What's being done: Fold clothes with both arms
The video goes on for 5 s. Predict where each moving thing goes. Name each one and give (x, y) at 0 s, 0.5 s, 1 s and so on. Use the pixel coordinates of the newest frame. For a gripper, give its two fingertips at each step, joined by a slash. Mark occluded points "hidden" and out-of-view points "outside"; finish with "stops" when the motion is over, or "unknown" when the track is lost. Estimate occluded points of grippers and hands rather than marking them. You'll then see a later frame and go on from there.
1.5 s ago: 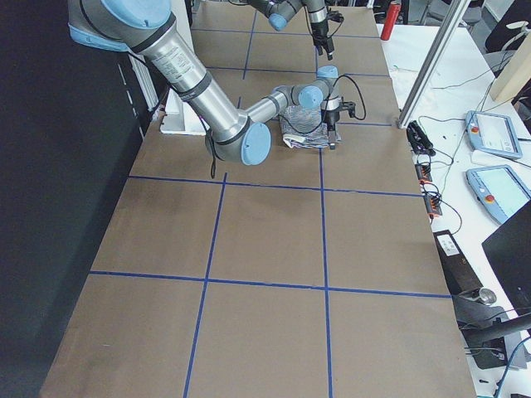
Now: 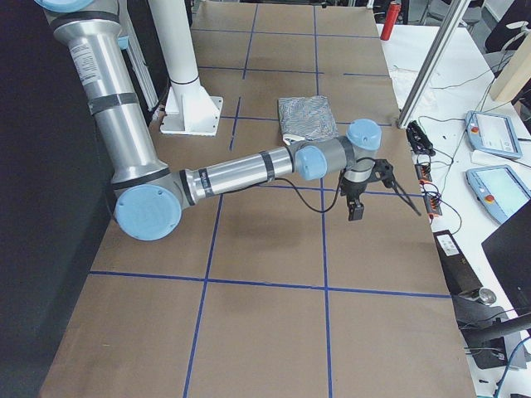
robot's left gripper: outside/(320, 0) outside outside outside stops
robot's right gripper: (330, 220)/(338, 247) (279, 259)/(281, 291) (270, 257)/(270, 288) (276, 244)/(274, 274) (281, 236)/(281, 265) (285, 239)/(285, 268) stops

